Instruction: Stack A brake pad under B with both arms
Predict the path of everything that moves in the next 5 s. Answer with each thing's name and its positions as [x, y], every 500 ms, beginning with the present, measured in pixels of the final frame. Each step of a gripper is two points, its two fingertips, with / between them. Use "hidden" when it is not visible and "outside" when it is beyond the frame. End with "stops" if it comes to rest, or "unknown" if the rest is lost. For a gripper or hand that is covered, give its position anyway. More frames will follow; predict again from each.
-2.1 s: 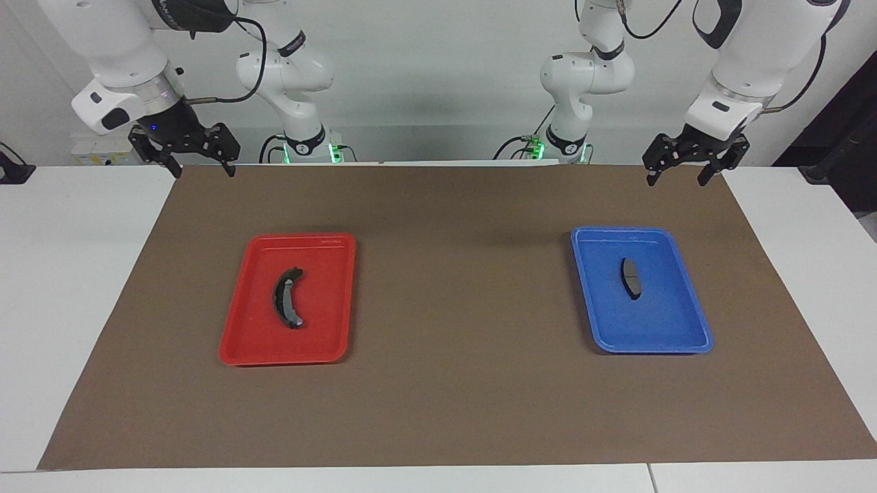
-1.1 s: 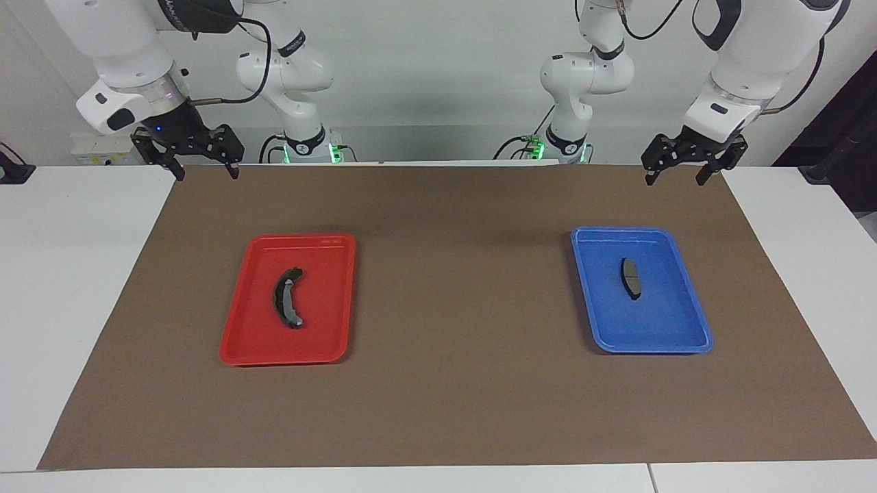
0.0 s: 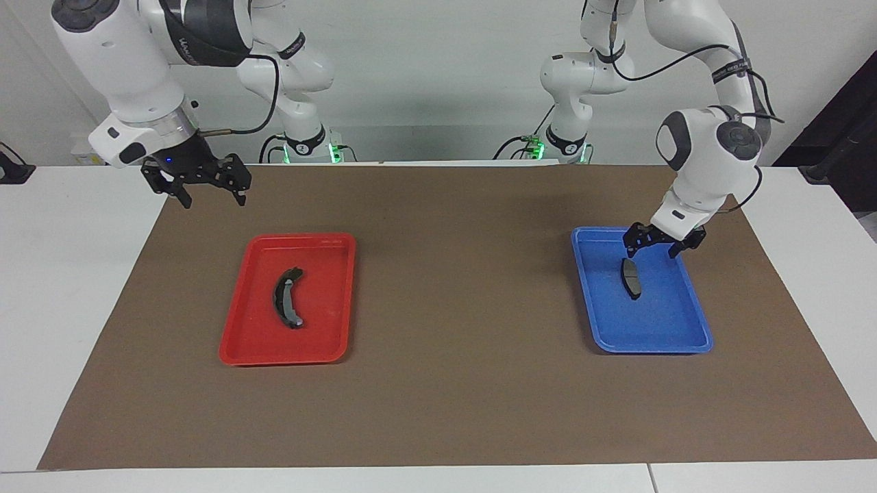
long curved brake shoe: [288, 299] [288, 299] [288, 299] [288, 299] [288, 299] [288, 299] [286, 298] [279, 293] [272, 283] [265, 278] [265, 278]
small dark brake pad: [630, 278] [630, 278] [630, 279] [631, 280] [643, 285] [602, 280] [522, 269] [462, 273] [437, 289] stops
robot's left gripper: [633, 254]/[672, 254] [615, 273]/[651, 273] [613, 275]/[645, 276] [622, 277]/[637, 277] [635, 283]/[651, 283] [609, 281]/[627, 282] [511, 263]/[529, 263] [446, 270]/[463, 269] [428, 287]/[444, 286] [427, 290]/[442, 289] [424, 294]/[451, 292]
robot's right gripper: [190, 204]/[239, 202] [205, 238]/[253, 235] [238, 272]/[281, 268] [258, 289]/[298, 285] [268, 301]/[302, 297] [273, 303]/[298, 300] [275, 303]/[292, 300] [266, 296]/[284, 293] [260, 283]/[278, 281] [250, 278]/[269, 276] [250, 278]/[269, 276]

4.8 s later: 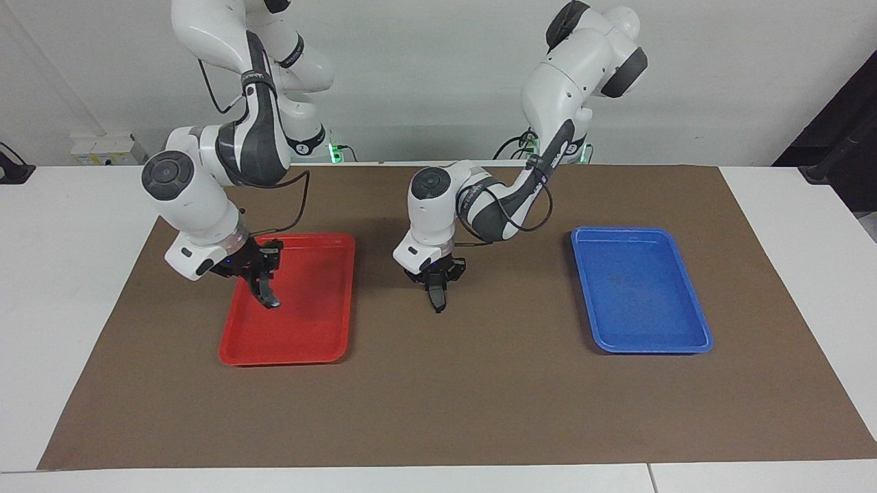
long curved brake shoe: [265, 278] [265, 278] [312, 277] [386, 274] [431, 282] stops
robot's left gripper: [427, 290]/[443, 289] [426, 297]/[463, 293] [499, 259]/[543, 256] [629, 219]/[678, 215] [664, 201]/[713, 198] [660, 195]/[709, 192] stops
robot's right gripper: [250, 278]/[269, 276] [251, 278]/[270, 276] [287, 278]/[306, 275] [375, 272]/[393, 271] [416, 287]/[433, 285] [420, 290]/[437, 288] [419, 289]/[436, 287] [418, 288]/[436, 286] [391, 280]/[430, 277] [275, 242]/[320, 242] [203, 190]/[249, 190]

